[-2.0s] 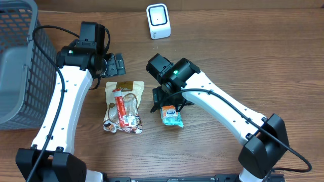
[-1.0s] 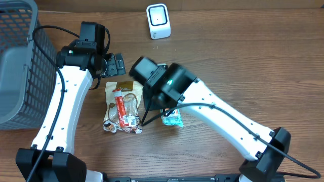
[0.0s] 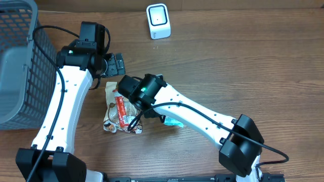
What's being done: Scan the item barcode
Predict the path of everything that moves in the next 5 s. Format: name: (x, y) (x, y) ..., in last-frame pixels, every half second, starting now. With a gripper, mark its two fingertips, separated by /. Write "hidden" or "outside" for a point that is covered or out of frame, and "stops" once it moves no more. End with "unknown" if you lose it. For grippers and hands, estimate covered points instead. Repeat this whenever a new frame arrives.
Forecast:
small orange packet: hidden hidden hidden (167, 62) (162, 76) (157, 84) (155, 88) (154, 89) (150, 92) stops
robot's right gripper: (162, 110)/(169, 108) (168, 108)/(168, 108) (176, 74)/(176, 74) (164, 65)/(165, 65) (159, 77)/(159, 77) (158, 84)/(158, 84) (156, 87)/(156, 87) (156, 87)/(157, 88) (155, 88)/(159, 89) (154, 88)/(159, 89) (165, 78)/(177, 81)

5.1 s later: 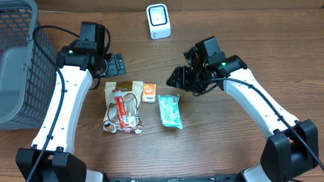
teal packet: (170, 111) (170, 111) (170, 111) (170, 111) (170, 93) (171, 80) (173, 80) (176, 88) (177, 90) stops
jar with green lid: hidden hidden hidden hidden hidden (170, 113) (170, 113) (170, 113) (170, 113) (170, 113) (180, 113)
robot's right gripper: (168, 84)/(181, 87) (170, 103)/(184, 105) (172, 110)/(183, 110) (171, 112)/(180, 111) (175, 106)/(175, 106) (177, 78)/(177, 78) (178, 82)/(178, 82) (174, 87)/(184, 86) (161, 95)/(181, 92) (162, 107)/(184, 105) (167, 113)/(185, 113)

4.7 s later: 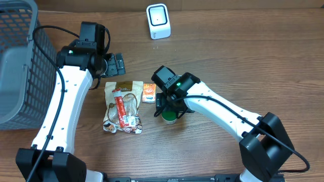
small orange packet: (149, 93) (149, 93) (149, 93) (149, 93) (149, 93) hidden (149, 93) (150, 93) (152, 94) (154, 94) (157, 95)
jar with green lid: (170, 113) (186, 114) (202, 115) (206, 115) stops
robot's right gripper: (162, 109)/(184, 108) (171, 115)/(190, 115) (201, 106)/(220, 107) (197, 81)/(215, 84) (144, 85)/(155, 84) (144, 97)/(152, 96) (157, 96)/(164, 95) (153, 96)/(160, 95) (150, 96)/(157, 95) (161, 97)/(170, 95) (148, 92)/(156, 90)

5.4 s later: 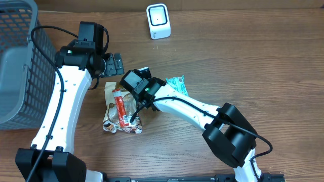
small orange packet: hidden hidden (157, 92) (157, 92) (157, 92) (152, 88) (147, 87) (148, 96) (149, 97) (149, 97) hidden
robot's right gripper: (146, 97)/(153, 94) (149, 98)/(156, 96) (151, 98)/(157, 96) (150, 99)/(157, 96) (154, 97)/(154, 97) (151, 86)/(151, 86) (147, 91)/(147, 91) (150, 97)/(150, 97) (152, 98)/(154, 99) (149, 97)/(157, 100) (153, 91)/(163, 92)

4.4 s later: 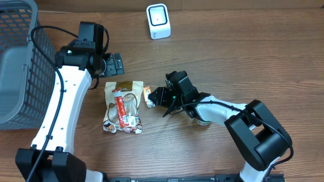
teal packet: hidden hidden hidden (178, 89) (178, 89) (178, 89) (178, 89) (178, 90) (175, 94) stops
robot's right gripper: (150, 98)/(157, 100) (151, 93)/(161, 94) (152, 89)/(166, 88) (144, 99)/(158, 94) (149, 101)/(152, 100) (139, 94)/(154, 88) (176, 78)/(191, 78) (175, 91)/(189, 92) (171, 105)/(184, 105) (167, 96)/(179, 96) (172, 97)/(175, 97)

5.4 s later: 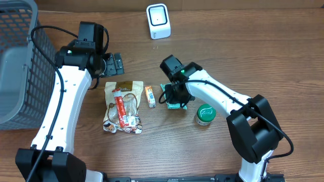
robot's right gripper: (174, 101)/(177, 101) (169, 107)/(181, 106) (161, 94)/(174, 93) (163, 95)/(172, 94) (160, 97)/(177, 95) (180, 84)/(205, 87) (200, 90)/(221, 103) (198, 101)/(215, 116) (197, 107)/(212, 122) (197, 107)/(211, 121) (197, 105)/(212, 115)

